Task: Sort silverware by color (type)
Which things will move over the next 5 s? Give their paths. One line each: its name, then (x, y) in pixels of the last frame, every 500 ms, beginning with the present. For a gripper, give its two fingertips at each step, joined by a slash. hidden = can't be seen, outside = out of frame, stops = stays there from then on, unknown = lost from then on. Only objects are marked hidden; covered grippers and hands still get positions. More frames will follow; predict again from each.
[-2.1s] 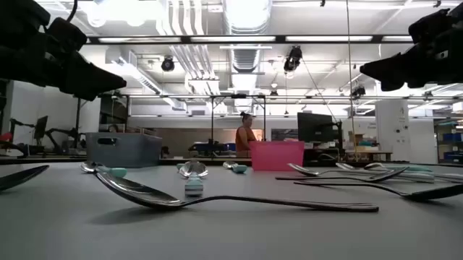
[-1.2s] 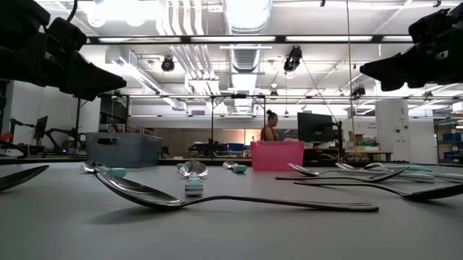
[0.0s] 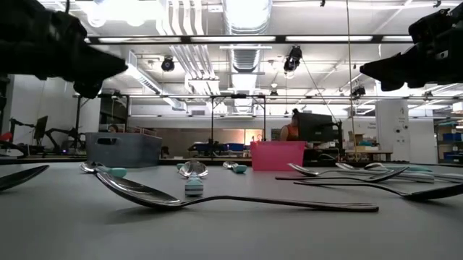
robot's left gripper: (127, 65)/(125, 60) (122, 20)/(118, 12) (130, 45)/(130, 40) (140, 21)/(141, 16) (144, 32)/(144, 30) (144, 27)/(145, 27) (143, 32)/(144, 32) stops
robot's right gripper: (362, 81)/(359, 83) (357, 47)/(355, 53) (339, 74)/(340, 78) (316, 86)/(318, 89) (320, 111)/(322, 114) (344, 134)/(347, 135) (342, 137)/(344, 139) (316, 123)/(319, 125) (263, 108)/(267, 112) (237, 92)/(242, 98) (336, 124)/(342, 125)

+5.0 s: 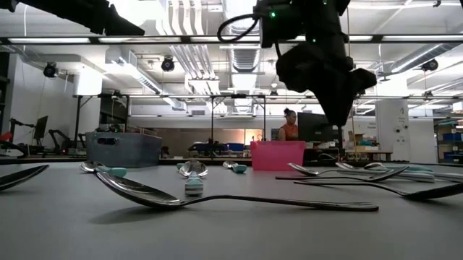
metal spoon with pale handle: (344, 171) (344, 171) (344, 171) (344, 171) (343, 171) (340, 164) (323, 129) (289, 105) (281, 110) (275, 119) (278, 127)
robot's right gripper: (336, 124)/(342, 125) (314, 131)/(322, 126) (335, 141)/(337, 141) (338, 164)/(339, 161) (350, 186)/(350, 182) (341, 179)/(342, 179) (301, 125)/(301, 126) (275, 108)/(276, 108) (272, 116)/(273, 116) (268, 123)/(269, 124) (273, 132)/(275, 132)

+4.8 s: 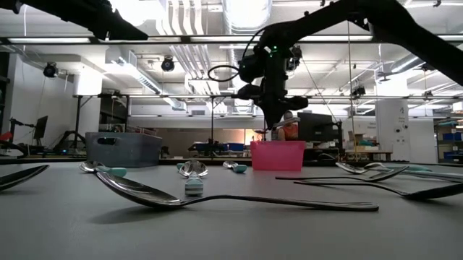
metal spoon with pale handle: (277, 126) (279, 129) (280, 133) (282, 138) (284, 144) hidden hidden hidden hidden hidden hidden
robot's left gripper: (146, 37)/(147, 38) (146, 37)/(147, 38) (146, 37)/(147, 38) (146, 37)/(147, 38) (146, 37)/(147, 38) (146, 37)/(147, 39) (146, 37)/(147, 39) (146, 37)/(147, 39) (146, 37)/(147, 38) (141, 69)/(143, 67) (132, 106)/(135, 101)
robot's right gripper: (272, 130)/(273, 130) (275, 133)/(277, 133) (274, 137)/(275, 138) (274, 143)/(276, 143) (276, 150)/(277, 150) (277, 157)/(278, 157) (273, 157)/(275, 157) (269, 151)/(277, 152) (267, 118)/(273, 119) (243, 75)/(248, 77) (248, 65)/(250, 68)

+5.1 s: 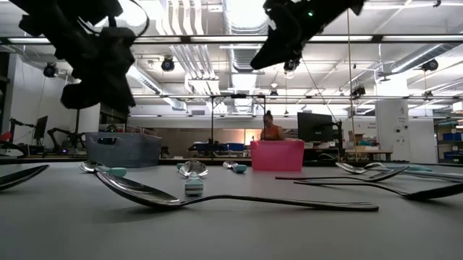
spoon with teal handle: (103, 170) (103, 170) (103, 170) (103, 170) (103, 170) (104, 170) (106, 170) (77, 171) (77, 171) (76, 171) (76, 136)
robot's left gripper: (126, 113)/(130, 108) (97, 111)/(105, 107) (102, 126)/(110, 125) (93, 137)/(109, 138) (89, 153)/(109, 152) (93, 169)/(112, 167) (103, 167)/(115, 167) (80, 171)/(95, 171) (80, 173)/(97, 174) (90, 173)/(93, 173) (107, 149)/(109, 149)
robot's right gripper: (251, 66)/(254, 69) (268, 69)/(270, 70) (278, 84)/(279, 84) (280, 88)/(281, 88) stops

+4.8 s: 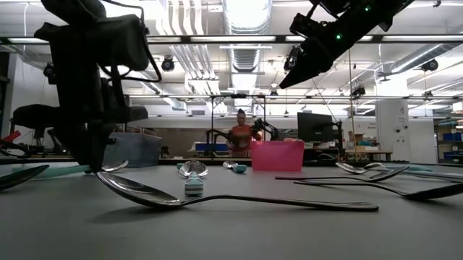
spoon with teal handle: (75, 170) (76, 87) (4, 32) hidden hidden hidden hidden hidden hidden hidden hidden
robot's left gripper: (93, 169)/(94, 169) (107, 94)/(108, 94) outside outside outside outside outside outside outside outside outside
robot's right gripper: (280, 88)/(281, 87) (275, 82)/(277, 83) (272, 77)/(273, 78) (268, 71)/(270, 72) (266, 68)/(268, 69) (267, 70)/(269, 70) (268, 71)/(270, 72) (268, 71)/(270, 72) (268, 71)/(270, 72) (268, 71)/(270, 72) (266, 67)/(268, 69)

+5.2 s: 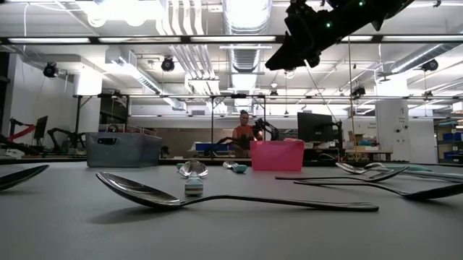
robot's left gripper: (2, 1)/outside (83, 22)/(83, 22) (129, 17)/(129, 17) (148, 36)/(148, 36) (139, 59)/(139, 59) (119, 44)/(119, 44) (111, 48)/(111, 48) (110, 62)/(110, 62) (105, 57)/(105, 57) (110, 61)/(110, 61) (111, 64)/(111, 64)
robot's right gripper: (265, 68)/(268, 70) (255, 83)/(259, 86) (233, 84)/(237, 88) (223, 82)/(228, 86) (225, 100)/(231, 104) (227, 103)/(234, 106) stops

